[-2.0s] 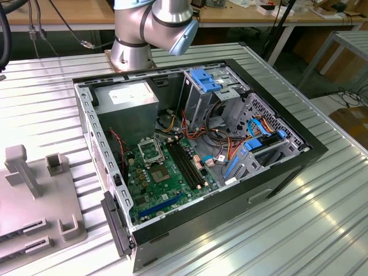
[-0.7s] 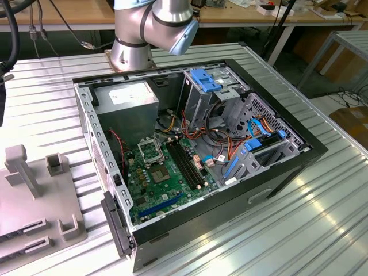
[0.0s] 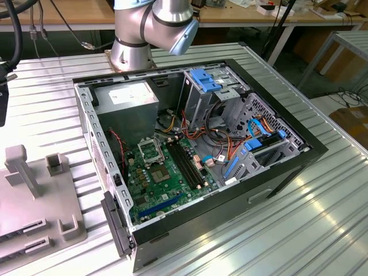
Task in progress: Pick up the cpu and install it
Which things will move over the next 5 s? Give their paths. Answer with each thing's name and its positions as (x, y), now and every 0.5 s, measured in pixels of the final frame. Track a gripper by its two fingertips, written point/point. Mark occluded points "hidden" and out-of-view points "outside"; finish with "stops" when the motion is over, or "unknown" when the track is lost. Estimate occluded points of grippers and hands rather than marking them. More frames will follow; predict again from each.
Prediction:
gripper: outside outside outside outside outside outside outside (2, 139)/outside (7, 138)/outside stops

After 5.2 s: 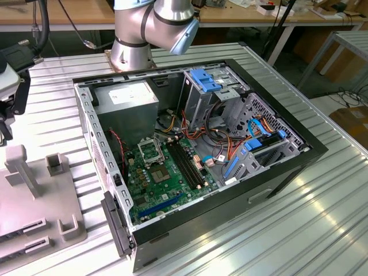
gripper: (6, 135)/outside (7, 133)/outside (11, 133)/outside (13, 132)/outside (14, 132)/outside (16, 132)/outside (17, 132)/outside (18, 131)/outside (19, 131)/outside stops

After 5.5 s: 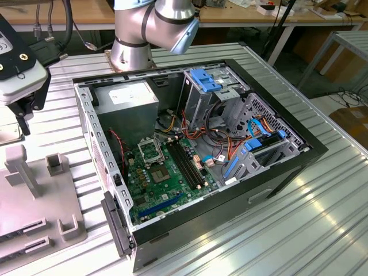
square silver CPU: (7, 134) (9, 134) (12, 133) (14, 133) (16, 132) (19, 132) (21, 132) (24, 131) (30, 129) (34, 129) (37, 128)
gripper: (24, 130)/outside (26, 130)/outside (29, 129)/outside (31, 129)/outside (33, 128)/(1, 135) (35, 128)/(3, 135) (38, 127)/(6, 134) (40, 127)/(9, 133) (45, 126)/(14, 132) (51, 125)/(21, 131) (52, 125)/(22, 131)

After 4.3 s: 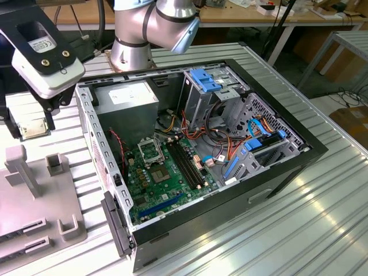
square silver CPU: (33, 129) (36, 128) (38, 128) (39, 128) (40, 127) (40, 127) (44, 127) (48, 126) (53, 125) (58, 124) (61, 124)
gripper: (49, 125)/(19, 132) (52, 125)/(22, 131) (52, 125)/(22, 131) (54, 124)/(24, 130) (55, 124)/(25, 130) (56, 124)/(26, 130) (57, 124)/(27, 130) (58, 124)/(29, 130) (59, 123)/(30, 129) (62, 123)/(33, 129) (74, 120)/(46, 126)

